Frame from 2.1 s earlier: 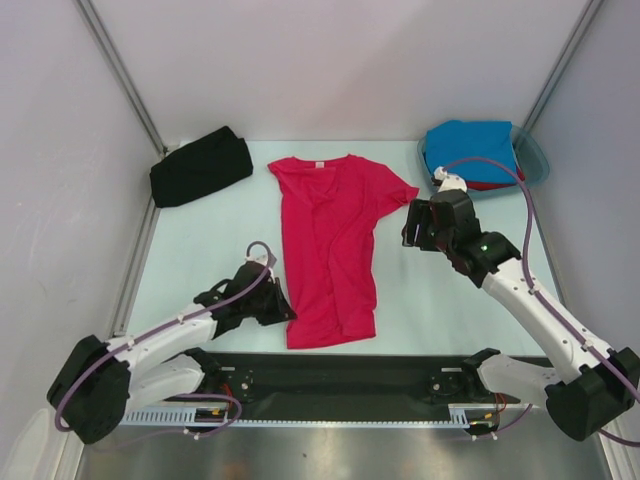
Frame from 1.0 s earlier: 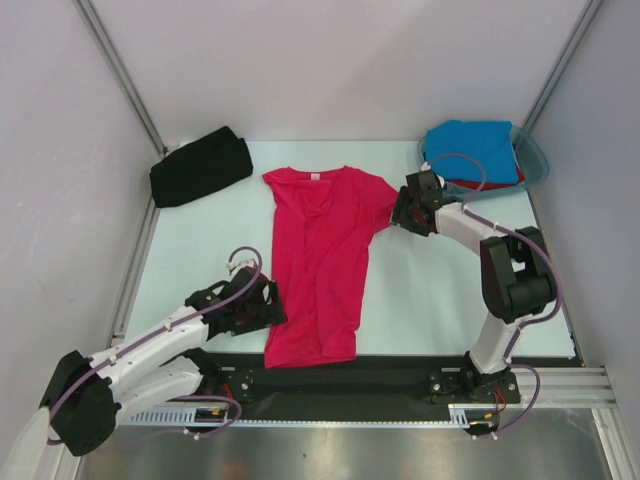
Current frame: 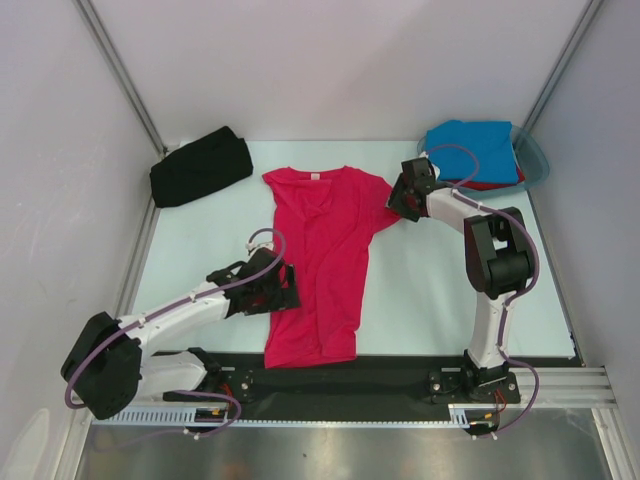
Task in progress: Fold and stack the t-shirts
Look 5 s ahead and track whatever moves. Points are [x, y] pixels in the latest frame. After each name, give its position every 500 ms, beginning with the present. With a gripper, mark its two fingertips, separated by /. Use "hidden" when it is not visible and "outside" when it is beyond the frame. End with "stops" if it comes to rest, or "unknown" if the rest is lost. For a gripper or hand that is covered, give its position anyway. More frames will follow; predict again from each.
pink-red t-shirt: [323, 257] [324, 257] [329, 256] [336, 255] [336, 255] [337, 253] [336, 253] [336, 253] [336, 253] [339, 261] [341, 266]
robot's left gripper: [267, 308]/[298, 303] [267, 307]/[299, 303] [268, 307]/[299, 303] [268, 306]/[300, 302] [281, 304]/[311, 300] [287, 297]/[316, 293] [258, 309]/[289, 300] [255, 304]/[285, 295] [254, 305]/[284, 296] [256, 303]/[287, 294] [259, 300]/[290, 294]
robot's right gripper: [389, 207]/[402, 214] [399, 214]/[399, 214] [434, 204]/[434, 204] [425, 217]/[440, 221] [372, 262]/[387, 263] [341, 312]/[356, 309] [321, 333]/[335, 328] [320, 346]/[333, 340] [333, 340]/[333, 340] [381, 339]/[381, 339] [382, 359]/[416, 365]

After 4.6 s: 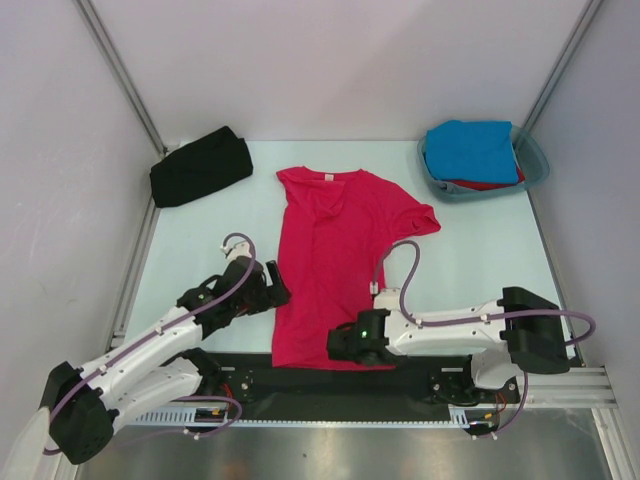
robot's left gripper: [258, 302]/[288, 293] [263, 295]/[293, 290] [303, 281]/[331, 281] [312, 278]/[340, 277] [301, 283]/[330, 282] [288, 299]/[318, 299] [268, 319]/[300, 321] [273, 279]/[306, 279] [298, 226]/[328, 224] [307, 207]/[335, 203] [310, 196]/[336, 191]
robot's right gripper: [396, 353]/[396, 353] [380, 348]/[414, 357] [403, 247]/[429, 264] [396, 225]/[419, 239] [383, 219]/[408, 230] [386, 223]/[413, 234] [356, 243]/[383, 248] [333, 238]/[361, 236] [350, 206]/[376, 204] [360, 211]/[386, 209] [360, 208]/[389, 206]

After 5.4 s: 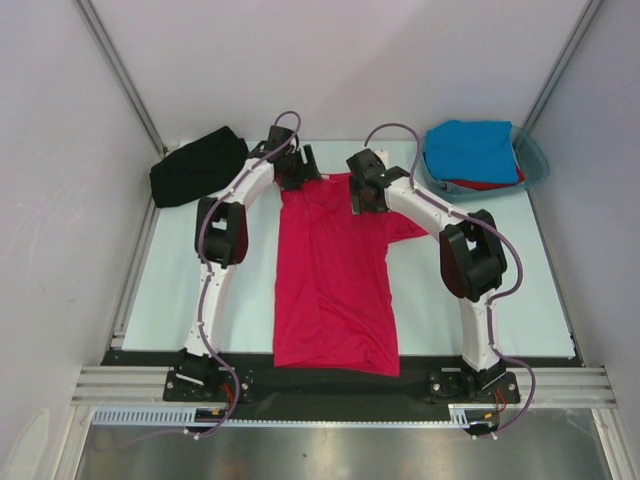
robot's left gripper: [300, 189]/[320, 181] [295, 182]/[316, 174] [282, 198]/[307, 190] [289, 257]/[319, 256] [303, 298]/[331, 301] [316, 313]/[343, 316] [304, 337]/[330, 340] [300, 348]/[327, 346] [275, 345]/[309, 348] [293, 310]/[326, 313] [295, 313]/[327, 318]
robot's right gripper: [365, 210]/[394, 208] [365, 216]/[395, 213] [369, 228]/[400, 226] [378, 243]/[410, 241] [378, 246]/[411, 245] [378, 250]/[412, 249] [381, 253]/[414, 251] [382, 251]/[416, 250] [396, 227]/[422, 238] [392, 222]/[406, 230] [397, 227]/[399, 228]

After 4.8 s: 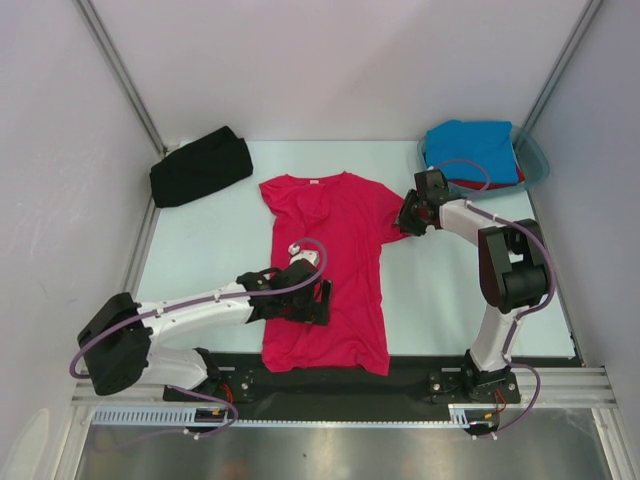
robot's right gripper: [394, 225]/[401, 229] [397, 228]/[397, 228] [361, 213]/[361, 213] [355, 235]/[367, 234] [393, 203]/[414, 206] [395, 230]/[407, 239] [394, 226]/[400, 233] [394, 231]/[394, 231] [376, 186]/[376, 186] [340, 184]/[340, 184] [326, 192]/[326, 192]

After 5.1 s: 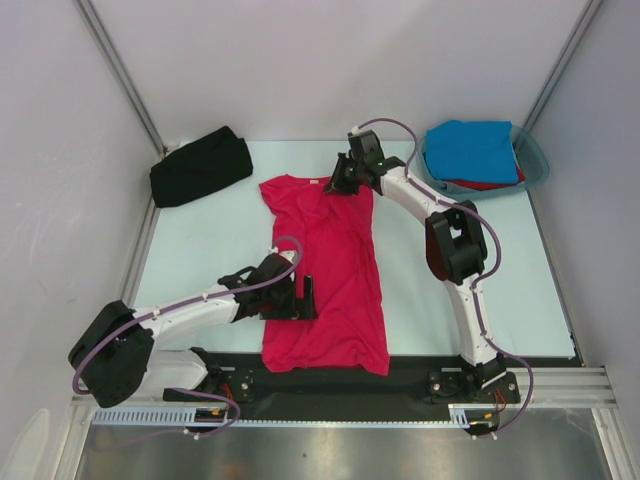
robot's right gripper: [325, 192]/[325, 192] [323, 191]/[323, 191] [324, 173]/[324, 173] [320, 200]/[320, 200] [326, 202]/[345, 204] [388, 235]/[410, 238] [397, 311]/[409, 318] [402, 347]/[415, 355] [389, 354]/[403, 360] [383, 353]/[394, 358] [384, 355]/[388, 357]

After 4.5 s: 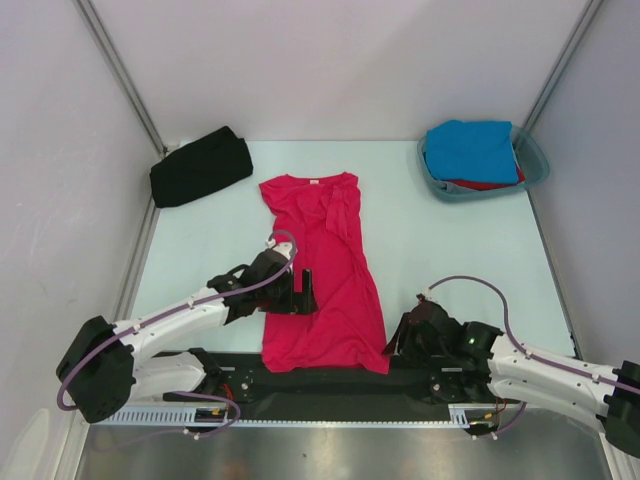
robot's left gripper: [286, 305]/[316, 307] [285, 305]/[316, 307] [285, 307]/[315, 308] [283, 307]/[313, 309] [280, 308]/[309, 310] [278, 308]/[309, 310] [267, 303]/[298, 303] [276, 294]/[308, 295] [320, 269]/[346, 272] [334, 262]/[348, 262] [329, 266]/[346, 265]
robot's right gripper: [383, 353]/[394, 358] [384, 355]/[387, 357] [377, 344]/[377, 344] [352, 358]/[352, 358] [320, 357]/[320, 357] [313, 370]/[319, 369] [357, 308]/[381, 312] [376, 288]/[397, 295] [369, 264]/[390, 270] [381, 258]/[401, 264] [382, 258]/[402, 264]

